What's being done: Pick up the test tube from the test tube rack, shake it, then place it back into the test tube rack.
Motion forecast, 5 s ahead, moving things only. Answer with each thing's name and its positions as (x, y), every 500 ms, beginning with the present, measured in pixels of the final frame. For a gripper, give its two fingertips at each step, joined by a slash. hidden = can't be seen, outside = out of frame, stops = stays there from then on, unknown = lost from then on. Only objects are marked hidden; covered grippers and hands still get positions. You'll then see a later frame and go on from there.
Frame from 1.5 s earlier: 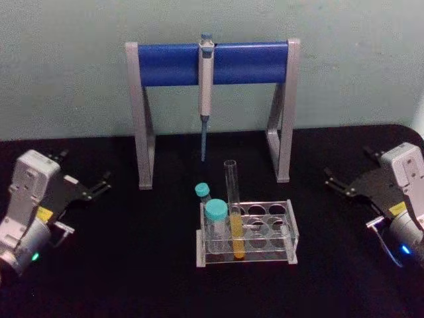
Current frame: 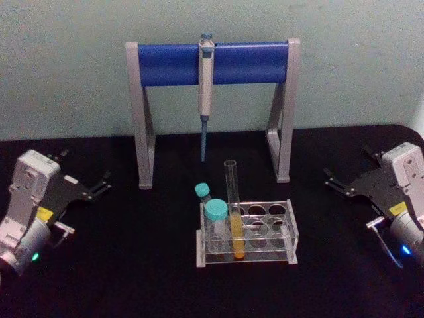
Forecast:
robot's right gripper: (329, 170)/(366, 149) (313, 189)/(349, 166) (276, 208)/(307, 181) (240, 206)/(266, 179) (219, 195)/(245, 168) (215, 195)/(240, 167) (213, 195)/(238, 167) (215, 192)/(236, 169) (222, 185)/(231, 175) (224, 184)/(230, 177) (227, 180)/(233, 172)

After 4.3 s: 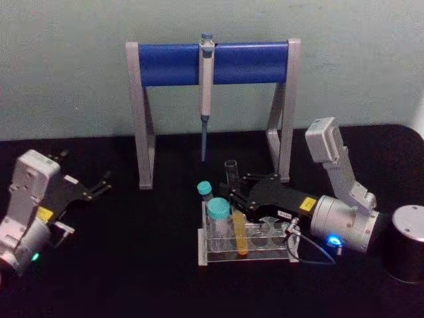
glass test tube with orange liquid: (237, 207) (238, 204) (241, 198) (244, 187) (250, 152) (258, 138) (256, 156) (248, 163) (256, 142) (278, 147) (262, 170)
robot's right gripper: (224, 184)/(230, 177) (225, 182)/(231, 175) (232, 178)/(238, 171) (236, 162)/(242, 155) (243, 126)/(251, 119) (250, 114)/(258, 107) (264, 132)/(272, 125) (238, 139)/(245, 131) (252, 115)/(259, 109) (273, 121)/(280, 115) (251, 147)/(258, 139)

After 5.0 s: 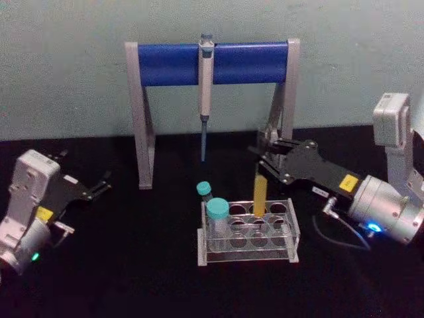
glass test tube with orange liquid: (262, 170) (255, 140) (263, 136) (266, 160) (254, 173) (257, 138) (263, 135) (263, 139) (259, 157) (252, 176) (248, 181)
robot's right gripper: (251, 147)/(258, 139) (250, 116)/(258, 109) (258, 112)/(266, 106) (272, 131)/(280, 123) (244, 147)/(251, 139) (252, 114)/(260, 108) (258, 111)/(265, 105) (258, 113)/(266, 107) (254, 132)/(260, 125) (245, 152)/(252, 145) (240, 158)/(246, 150)

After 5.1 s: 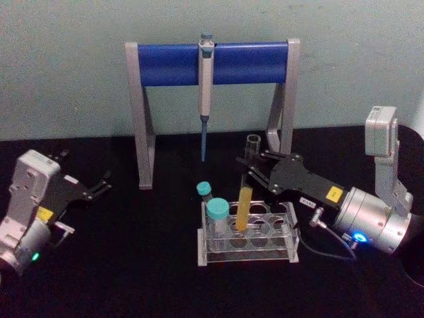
glass test tube with orange liquid: (247, 182) (246, 190) (244, 198) (242, 204) (241, 209) (241, 211) (238, 209) stops
robot's right gripper: (240, 158)/(246, 151) (237, 167)/(243, 160) (235, 175)/(241, 168) (232, 182)/(238, 175) (232, 187)/(238, 180) (232, 188)/(238, 182) (229, 190)/(239, 179) (223, 197)/(244, 173) (222, 199)/(247, 171) (224, 187)/(249, 158) (272, 142)/(308, 118)

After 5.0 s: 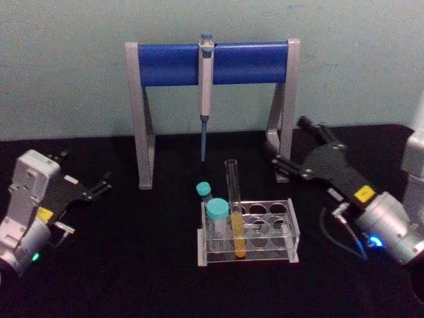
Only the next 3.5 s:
robot's right gripper: (272, 142)/(308, 118) (314, 170)/(353, 156) (312, 198)/(348, 186) (310, 205)/(346, 194) stops

